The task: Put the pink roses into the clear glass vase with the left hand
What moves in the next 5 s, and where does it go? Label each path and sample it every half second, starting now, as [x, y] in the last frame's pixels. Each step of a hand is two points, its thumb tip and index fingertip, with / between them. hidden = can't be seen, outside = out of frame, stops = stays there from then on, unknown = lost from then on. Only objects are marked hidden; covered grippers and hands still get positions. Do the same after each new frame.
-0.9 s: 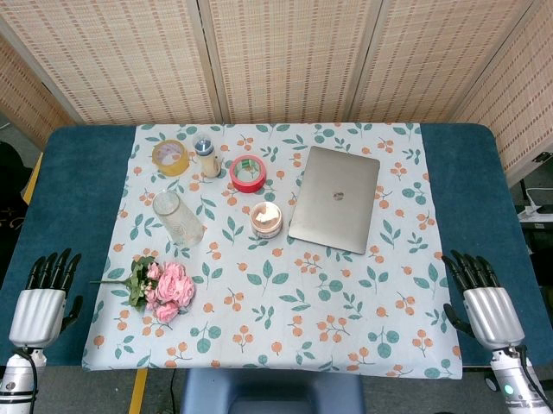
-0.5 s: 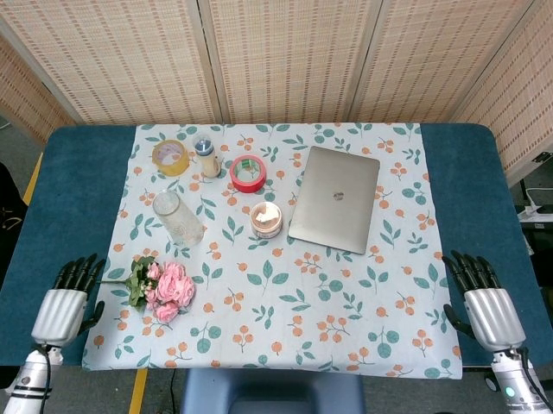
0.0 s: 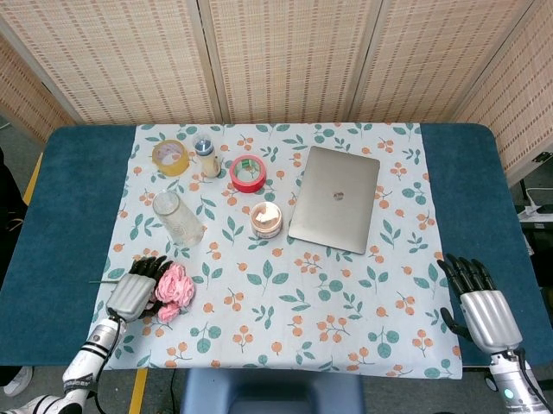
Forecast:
pink rose bouquet: [159, 288] [160, 292] [149, 274] [100, 189] [136, 157] [151, 168] [165, 194] [150, 206] [137, 210] stops
left robot hand: [161, 303]/[171, 262] [159, 300]/[168, 266] [145, 280]/[142, 236] [123, 192]/[115, 140] [153, 166]/[145, 116] [163, 176]/[157, 136] [175, 204]/[167, 154] [155, 226]/[146, 162] [133, 238]/[127, 167] [118, 247]/[113, 181] [104, 264]/[93, 216]

